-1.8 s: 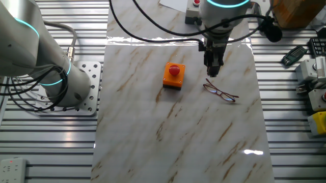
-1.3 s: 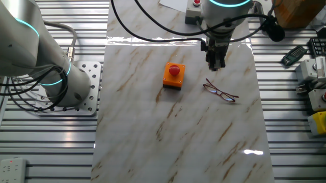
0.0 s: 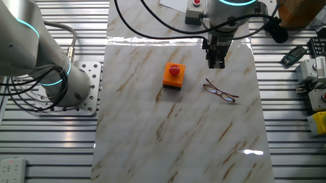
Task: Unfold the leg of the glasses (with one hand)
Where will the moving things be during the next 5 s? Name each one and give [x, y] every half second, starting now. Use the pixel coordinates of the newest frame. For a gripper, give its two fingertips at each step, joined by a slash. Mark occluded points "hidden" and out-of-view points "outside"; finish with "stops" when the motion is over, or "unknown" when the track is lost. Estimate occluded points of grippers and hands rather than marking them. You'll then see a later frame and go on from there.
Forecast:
gripper: [211, 65]/[211, 65] [210, 65]/[210, 65] [210, 65]/[210, 65] [210, 65]/[210, 65] [213, 72]/[213, 72] [230, 83]/[230, 83] [236, 90]/[236, 90] [236, 94]/[236, 94] [235, 96]/[235, 96] [239, 95]/[239, 95] [239, 95]/[239, 95]

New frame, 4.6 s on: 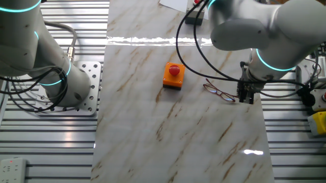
gripper: [239, 95]/[239, 95] [238, 96]/[238, 96] [238, 95]/[238, 95] [237, 94]/[237, 94] [235, 95]/[235, 95] [235, 95]/[235, 95] [235, 91]/[235, 98] stops

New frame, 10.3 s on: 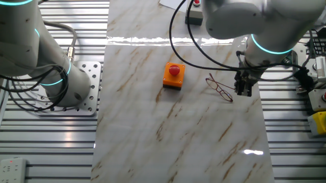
brown-framed glasses: [220, 87] [220, 86] [219, 84] [218, 84] [217, 83] [216, 82] [216, 81] [216, 79] [214, 76] [214, 75] [214, 73]
gripper: [237, 90]/[237, 91] [237, 89]/[237, 89] [237, 86]/[237, 87] [235, 85]/[235, 86] [234, 84]/[234, 84] [234, 83]/[234, 84] [234, 82]/[234, 83] [236, 79]/[236, 79] [237, 77]/[237, 78] [239, 73]/[239, 74] [239, 72]/[239, 72]

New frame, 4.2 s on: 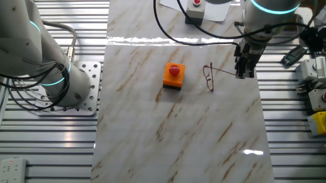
brown-framed glasses: [213, 76] [214, 74] [214, 73] [214, 74] [214, 74] [213, 73] [213, 73] [209, 71] stops
gripper: [238, 75]/[238, 76] [239, 72]/[239, 72] [239, 71]/[239, 72] [239, 72]/[239, 73] [239, 72]/[239, 73] [239, 72]/[239, 72] [237, 72]/[237, 72] [238, 71]/[238, 73] [237, 66]/[236, 76] [236, 64]/[237, 74] [235, 51]/[237, 60]

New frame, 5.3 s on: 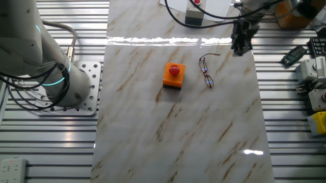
gripper: [233, 49]/[234, 56] [230, 48]/[231, 52] [228, 48]/[229, 52] [222, 50]/[223, 54] stops

